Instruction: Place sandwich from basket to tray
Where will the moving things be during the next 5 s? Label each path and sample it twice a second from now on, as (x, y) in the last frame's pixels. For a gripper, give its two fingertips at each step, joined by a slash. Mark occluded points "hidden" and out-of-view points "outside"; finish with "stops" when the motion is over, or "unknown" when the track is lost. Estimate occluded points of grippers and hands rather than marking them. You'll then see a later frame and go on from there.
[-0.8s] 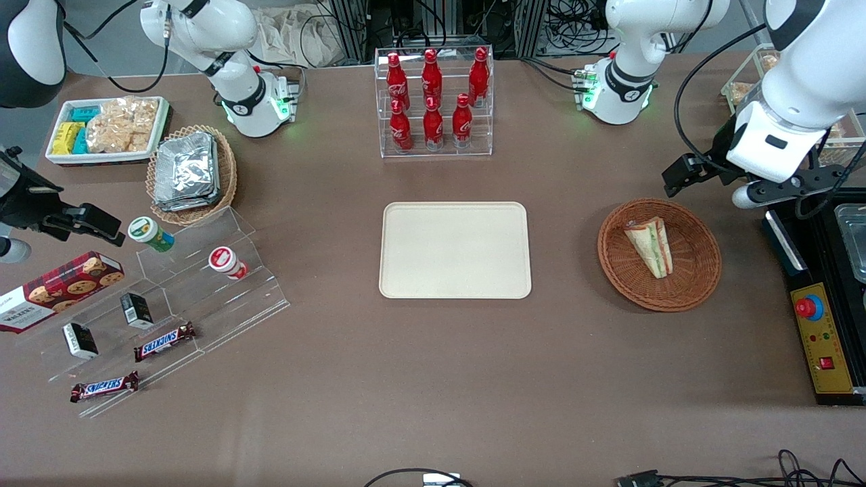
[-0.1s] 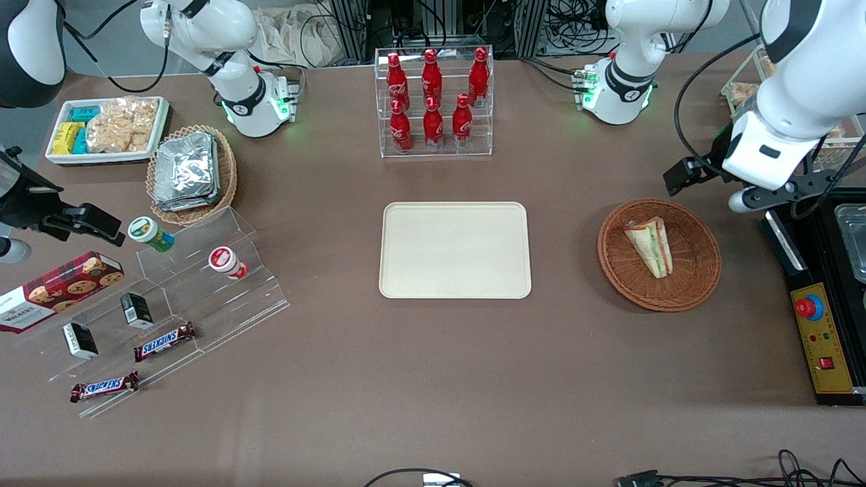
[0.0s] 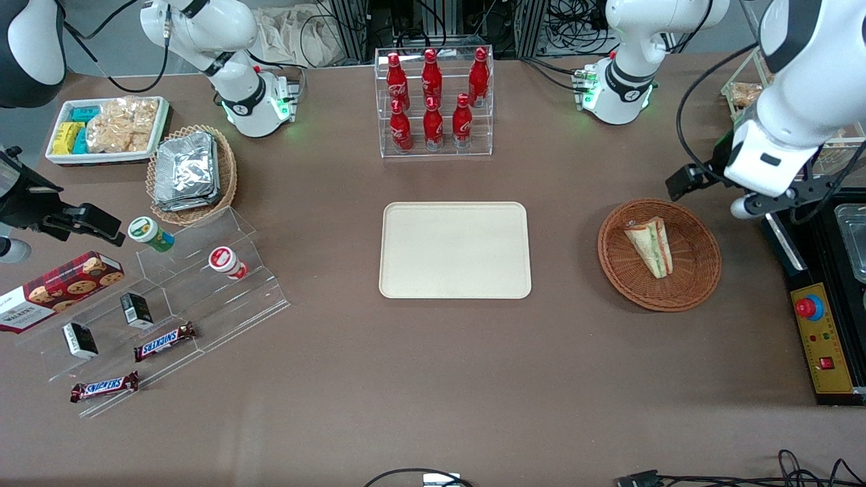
wrapped triangular sandwich: (652, 246) (652, 246) (652, 246) (653, 247) (655, 248) (674, 238) (716, 205) (686, 184) (543, 181) (527, 215) (511, 248)
gripper: (674, 197)/(723, 183) (659, 226)/(698, 212) (640, 236)/(673, 223) (642, 241)/(674, 229) (647, 240)/(664, 235) (661, 242)/(671, 238) (731, 202)/(741, 200) (684, 164)/(694, 163) (537, 161)/(545, 159) (510, 221)/(517, 220) (508, 241)/(514, 241)

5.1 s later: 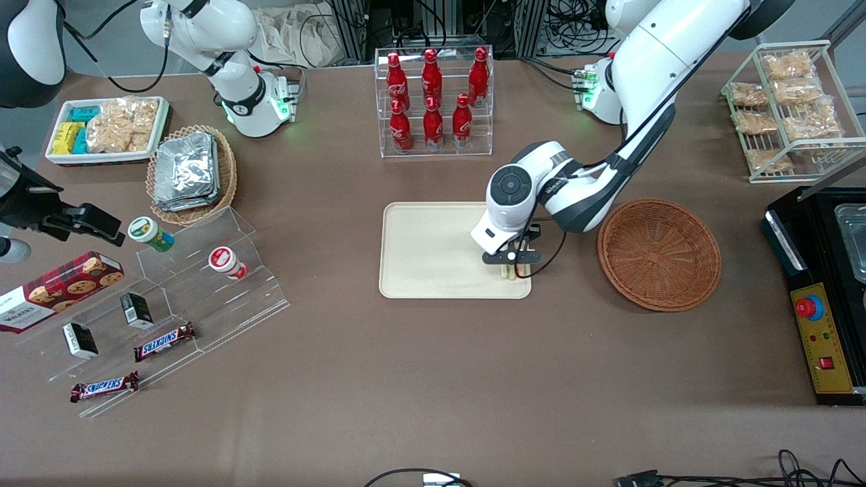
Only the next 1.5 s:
gripper: (507, 241)/(514, 241) (497, 243)/(523, 242) (500, 228)/(542, 221) (624, 217)/(676, 207)

